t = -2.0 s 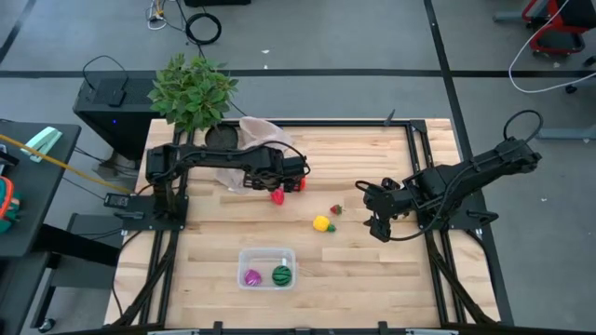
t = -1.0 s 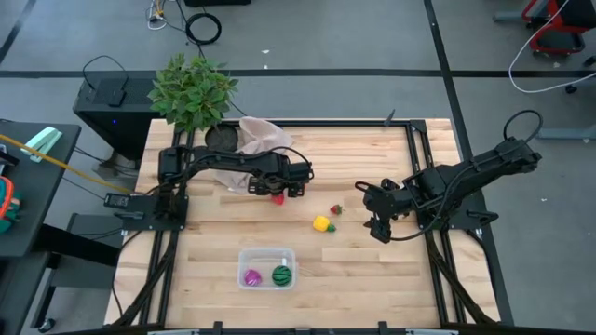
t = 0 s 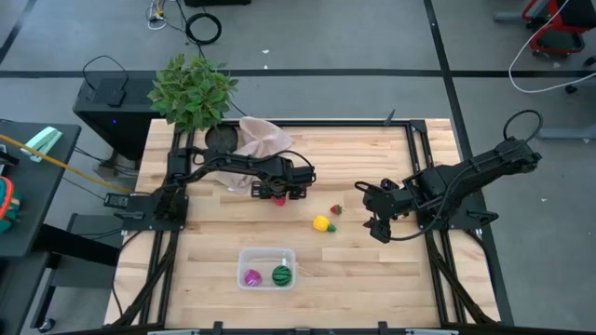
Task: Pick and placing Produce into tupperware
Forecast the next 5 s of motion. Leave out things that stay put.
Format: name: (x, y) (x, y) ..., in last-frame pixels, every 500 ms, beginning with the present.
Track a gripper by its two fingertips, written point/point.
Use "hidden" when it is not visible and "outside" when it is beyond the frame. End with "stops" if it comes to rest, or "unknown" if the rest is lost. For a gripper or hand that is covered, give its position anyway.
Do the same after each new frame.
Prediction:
pink-red oval toy fruit: (278, 196) (280, 197) (282, 198) (280, 204) (274, 221) hidden hidden hidden hidden hidden (266, 266)
robot's left gripper: (272, 197)/(289, 197) (274, 197)/(287, 197) (278, 198)/(291, 198) (277, 199)/(291, 200) (271, 225)/(285, 227) (260, 259)/(275, 261) (265, 274)/(280, 276) (258, 273)/(273, 275) (255, 270)/(273, 273) (263, 256)/(279, 260) (280, 238)/(294, 244)

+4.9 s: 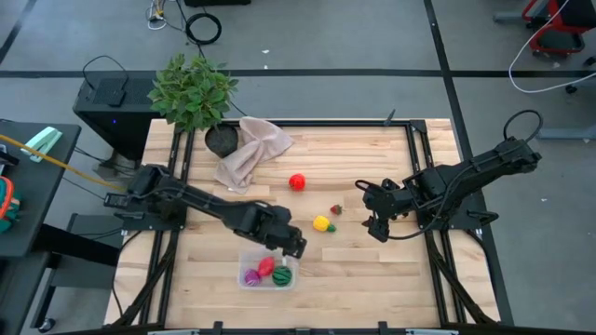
robot's left gripper: (279, 242)/(294, 248) (276, 216)/(286, 223) (258, 190)/(261, 192) (221, 180)/(221, 180) (237, 142)/(237, 143) (252, 137)/(252, 137) (278, 161)/(278, 161) (261, 180)/(261, 180) (262, 202)/(262, 203) (262, 214)/(263, 215) (262, 217)/(262, 218)
robot's right gripper: (363, 225)/(368, 209) (354, 215)/(361, 201) (349, 206)/(356, 193) (347, 200)/(355, 188) (348, 206)/(355, 194) (350, 208)/(357, 197) (351, 209)/(357, 197) (348, 207)/(356, 196) (340, 195)/(349, 186) (335, 212)/(344, 201) (336, 207)/(343, 194)

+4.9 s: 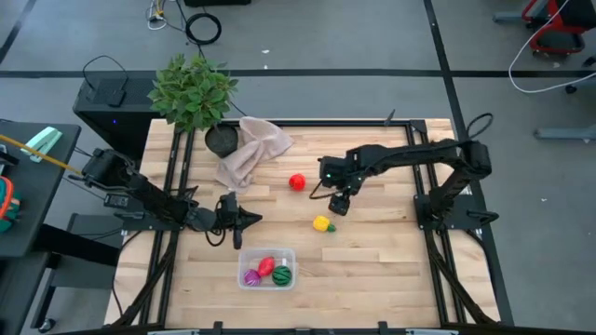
robot's right gripper: (336, 206)/(342, 193) (337, 211)/(344, 197) (338, 212)/(345, 198) (334, 211)/(344, 195) (334, 216)/(344, 200) (333, 218)/(342, 206) (334, 216)/(340, 209) (332, 214)/(337, 208) (333, 217)/(337, 209) (346, 252)/(346, 242) (333, 266)/(333, 256)

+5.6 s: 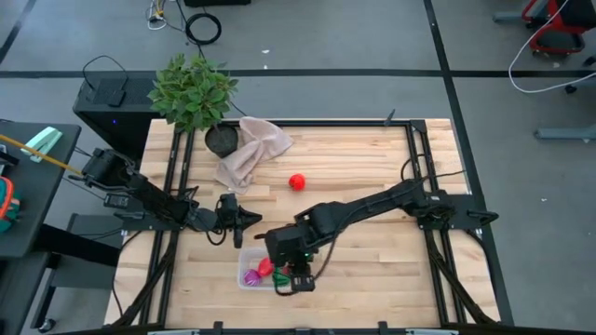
small toy strawberry: (286, 270) hidden (259, 255) hidden hidden hidden (278, 261) stops
robot's right gripper: (291, 276)/(291, 266) (278, 264)/(278, 253) (265, 259)/(265, 249) (263, 267)/(263, 256) (277, 268)/(277, 257) (277, 267)/(278, 255) (287, 260)/(288, 246) (298, 233)/(302, 220) (313, 232)/(318, 221) (333, 223)/(340, 213) (320, 226)/(328, 209)

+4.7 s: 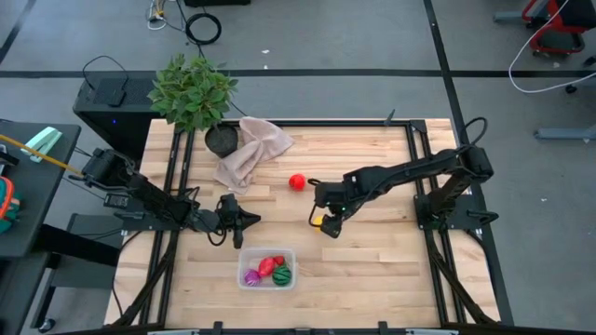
yellow toy pineapple: (323, 224) (323, 224) (323, 224) (322, 224) (321, 224) (310, 220) (317, 250) (316, 270) (290, 275) (265, 271) (250, 264)
robot's right gripper: (325, 225)/(331, 213) (319, 228)/(327, 211) (319, 231)/(326, 213) (319, 231)/(325, 215) (320, 230)/(324, 220) (308, 230)/(312, 219) (314, 256)/(316, 243) (326, 277)/(327, 264) (290, 278)/(291, 264) (265, 273)/(264, 260) (245, 269)/(245, 255)

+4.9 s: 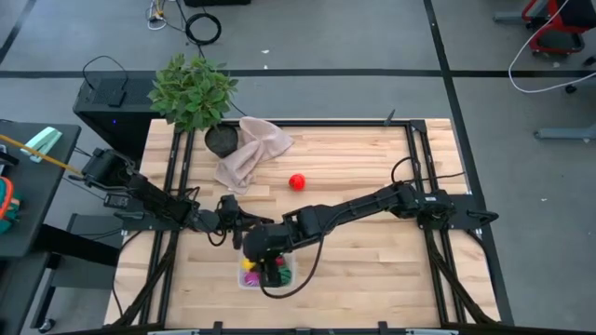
robot's right gripper: (251, 270)/(250, 257) (249, 274)/(249, 261) (238, 270)/(239, 257) (239, 268)/(240, 253) (242, 269)/(243, 253) (245, 271)/(245, 254) (247, 271)/(248, 252) (292, 245)/(293, 229) (331, 230)/(337, 218) (337, 217)/(345, 208) (329, 201)/(335, 192)

